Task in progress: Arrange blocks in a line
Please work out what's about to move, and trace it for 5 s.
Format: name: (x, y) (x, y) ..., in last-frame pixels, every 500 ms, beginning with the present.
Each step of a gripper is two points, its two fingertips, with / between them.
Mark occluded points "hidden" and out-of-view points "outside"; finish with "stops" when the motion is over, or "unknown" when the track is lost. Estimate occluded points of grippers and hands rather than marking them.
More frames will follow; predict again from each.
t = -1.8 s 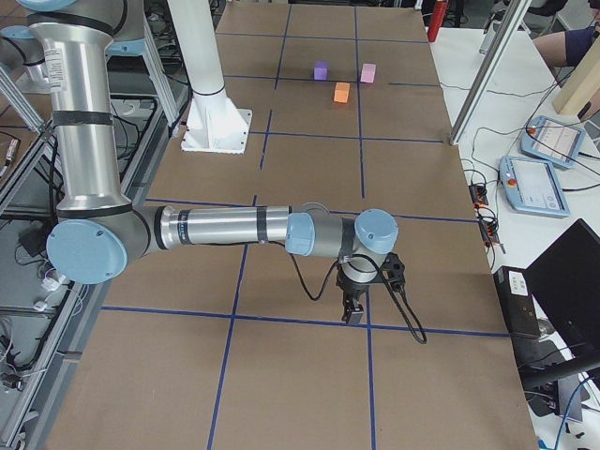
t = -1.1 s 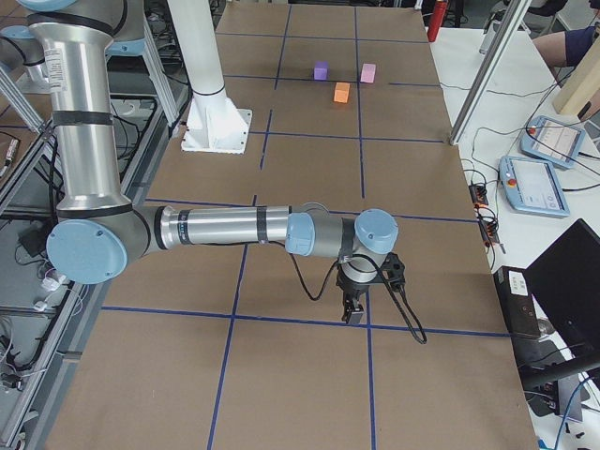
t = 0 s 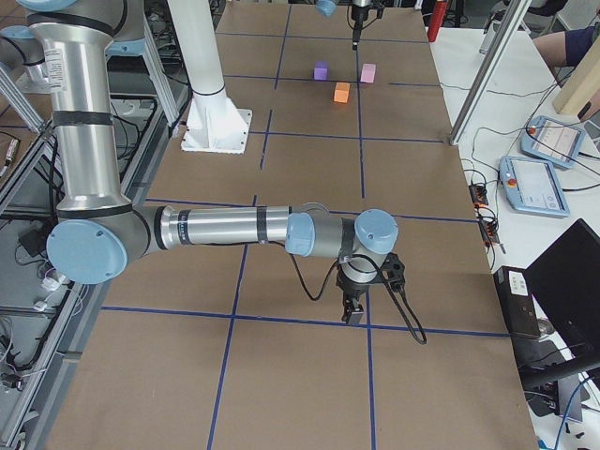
orange block: (341, 93) (341, 93) (341, 93) (341, 93) (341, 93) (345, 84) (350, 74) (355, 63) (354, 62) (351, 63) (348, 64)
robot's left gripper: (350, 50)/(347, 57) (338, 74)/(336, 83) (338, 79)/(336, 88) (339, 82)/(336, 92) (338, 86)/(336, 96) (337, 89)/(335, 99) (338, 90)/(337, 96) (351, 64)/(350, 70) (346, 54)/(344, 60) (343, 58)/(342, 64) (342, 63)/(341, 69)

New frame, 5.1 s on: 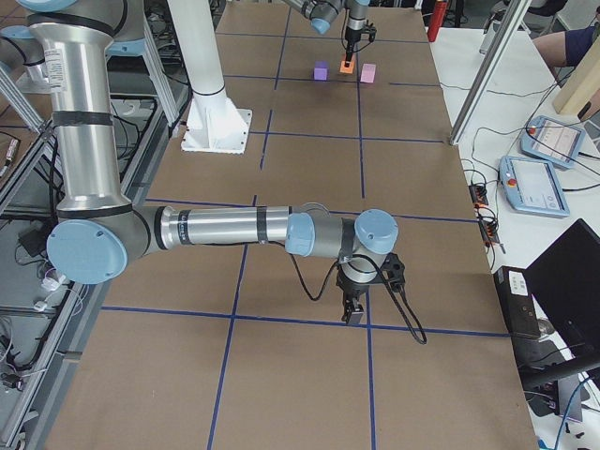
robot's left gripper: (341, 64)/(341, 70) (337, 69)/(337, 75) (336, 71)/(335, 76) (336, 71)/(335, 76) (337, 72)/(336, 77) (337, 72)/(336, 77) (338, 69)/(336, 77) (342, 63)/(340, 71) (351, 37)/(352, 45) (346, 18)/(349, 25) (342, 1)/(344, 9)

